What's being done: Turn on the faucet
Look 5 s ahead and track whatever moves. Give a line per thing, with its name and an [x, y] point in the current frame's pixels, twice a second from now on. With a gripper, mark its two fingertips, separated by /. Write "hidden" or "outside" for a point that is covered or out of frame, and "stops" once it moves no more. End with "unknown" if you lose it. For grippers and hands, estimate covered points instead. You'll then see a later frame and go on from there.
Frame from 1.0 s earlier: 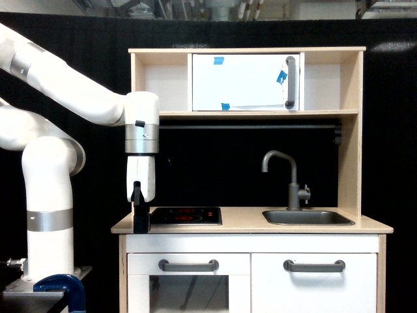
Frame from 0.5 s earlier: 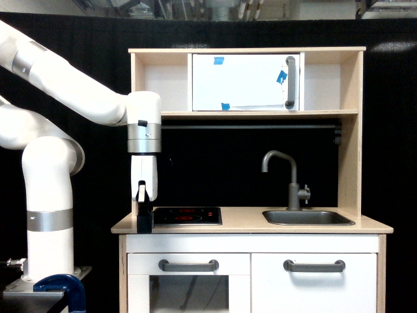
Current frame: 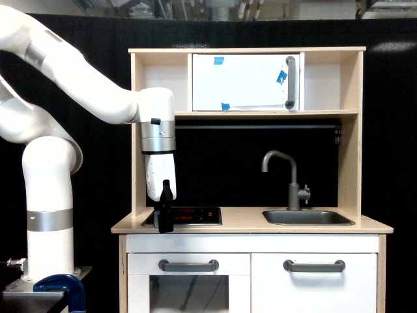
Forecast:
gripper: [156, 222]/[166, 230] [176, 205]/[200, 213] [192, 195]/[225, 201] [202, 190]/[236, 194] [204, 185]/[237, 186] [205, 180]/[238, 181] [211, 173]/[243, 174] [216, 160]/[246, 161] [221, 153]/[249, 153] [227, 156]/[254, 156] [232, 160]/[259, 161]

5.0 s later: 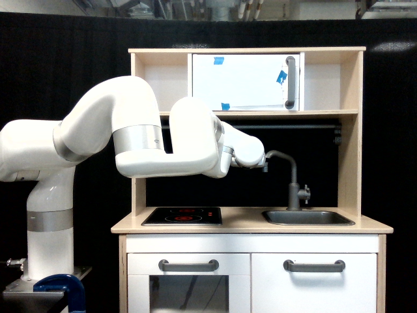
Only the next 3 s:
gripper: [232, 160]/[259, 161] [237, 164]/[264, 165] [246, 164]/[273, 165] [260, 164]/[288, 165] [268, 165]/[297, 166] [266, 164]/[296, 165] [254, 165]/[286, 166]

